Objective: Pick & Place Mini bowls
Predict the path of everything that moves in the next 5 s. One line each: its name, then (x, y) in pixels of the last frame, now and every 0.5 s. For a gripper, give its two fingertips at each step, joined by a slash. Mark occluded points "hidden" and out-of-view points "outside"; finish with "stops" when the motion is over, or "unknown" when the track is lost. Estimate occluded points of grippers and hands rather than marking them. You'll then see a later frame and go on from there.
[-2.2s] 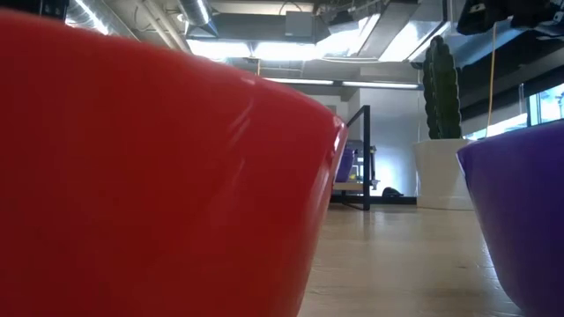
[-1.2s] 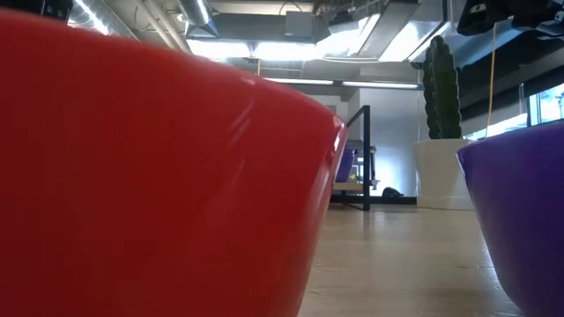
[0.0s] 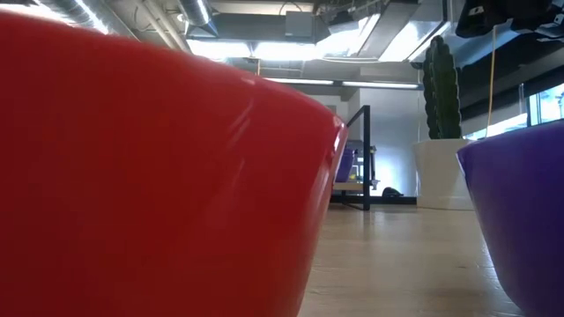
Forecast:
blue mini bowl: hidden hidden hidden hidden hidden hidden hidden (19, 14) (46, 16) (89, 19) (121, 20)
left gripper: outside outside outside outside outside outside outside (48, 26)/(42, 30) (64, 36)/(58, 39) (91, 48)/(86, 51) (122, 48)/(118, 53)

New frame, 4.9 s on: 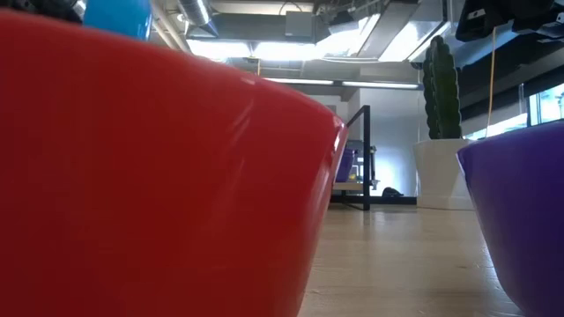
blue mini bowl: (117, 19) (134, 20) hidden (212, 58) hidden hidden hidden hidden hidden hidden hidden
left gripper: (119, 48)/(115, 53) (134, 48)/(130, 53) outside (196, 57)/(201, 55) (204, 120)/(209, 120) (201, 151)/(208, 151) (195, 148)/(210, 148) (189, 117)/(207, 118) (173, 78)/(177, 85) (157, 39)/(147, 52) (144, 43)/(133, 54)
right gripper: (457, 35)/(513, 28) (457, 34)/(513, 27) (458, 32)/(513, 26) (458, 32)/(513, 26) (458, 32)/(513, 26) (458, 32)/(513, 26) (458, 32)/(513, 26) (458, 32)/(513, 26) (458, 34)/(513, 27) (457, 36)/(513, 29) (457, 44)/(484, 22)

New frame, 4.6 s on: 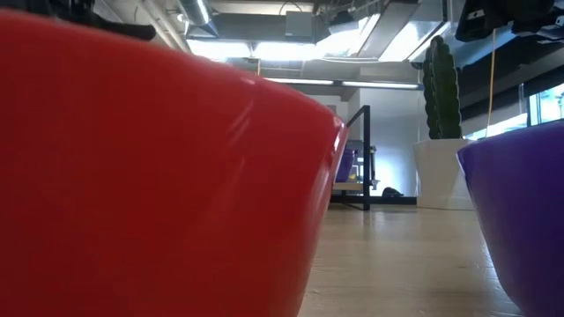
left gripper: (154, 32)/(141, 46) (141, 45)/(131, 56) (130, 56)/(123, 63) stops
right gripper: (457, 36)/(513, 29) (457, 45)/(477, 21) (457, 53)/(448, 14) (457, 52)/(448, 12) (457, 51)/(448, 11) (457, 51)/(448, 11) (434, 46)/(431, 14) (377, 33)/(390, 23) (321, 19)/(348, 32) (284, 63)/(316, 77) (247, 106)/(284, 122)

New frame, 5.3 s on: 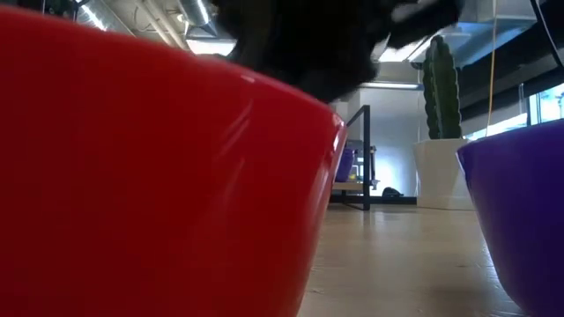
red mini bowl: (145, 179) hidden hidden hidden hidden (476, 11) (481, 10) (482, 14) (453, 13) (360, 25) (256, 55)
left gripper: (130, 55)/(123, 63) (131, 55)/(124, 68) (131, 55)/(125, 72) stops
right gripper: (225, 132)/(264, 150) outside outside outside outside (455, 56)/(458, 40) (458, 58)/(462, 40) (459, 61)/(463, 44) (443, 54)/(445, 40) (372, 18)/(372, 9) (271, 55)/(265, 49)

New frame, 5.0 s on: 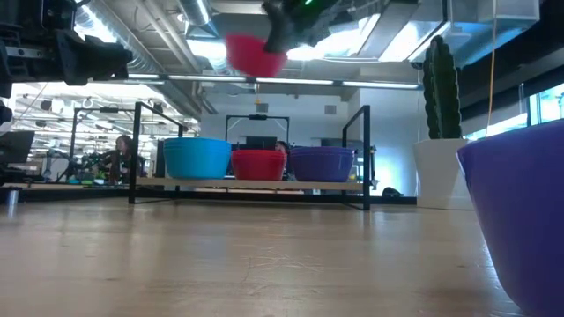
red mini bowl: (256, 55) (255, 129) (260, 153) (258, 160) stops
right gripper: (271, 55)/(265, 49) (272, 126)/(268, 123) (278, 150)/(272, 148) (279, 156)/(268, 155) (287, 55)/(249, 63) outside outside outside (464, 39)/(513, 32) (470, 38)/(518, 32) (470, 40)/(518, 34)

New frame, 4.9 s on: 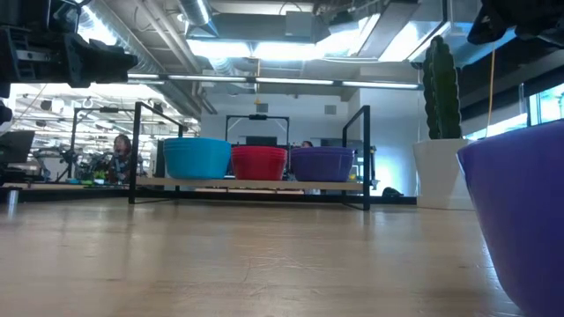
purple mini bowl: (542, 217) (542, 217) (542, 217) (542, 217) (542, 217) (542, 217) (542, 217) (542, 217) (542, 217) (531, 219) (489, 13)
right gripper: (470, 40)/(518, 34) (470, 40)/(518, 34) (470, 40)/(518, 34) (469, 43)/(519, 35) (449, 42)/(501, 29) (408, 35)/(456, 12) (433, 63)/(496, 13) (455, 147)/(553, 120) (468, 221)/(560, 202) (483, 233)/(501, 225) (432, 4)/(449, 0)

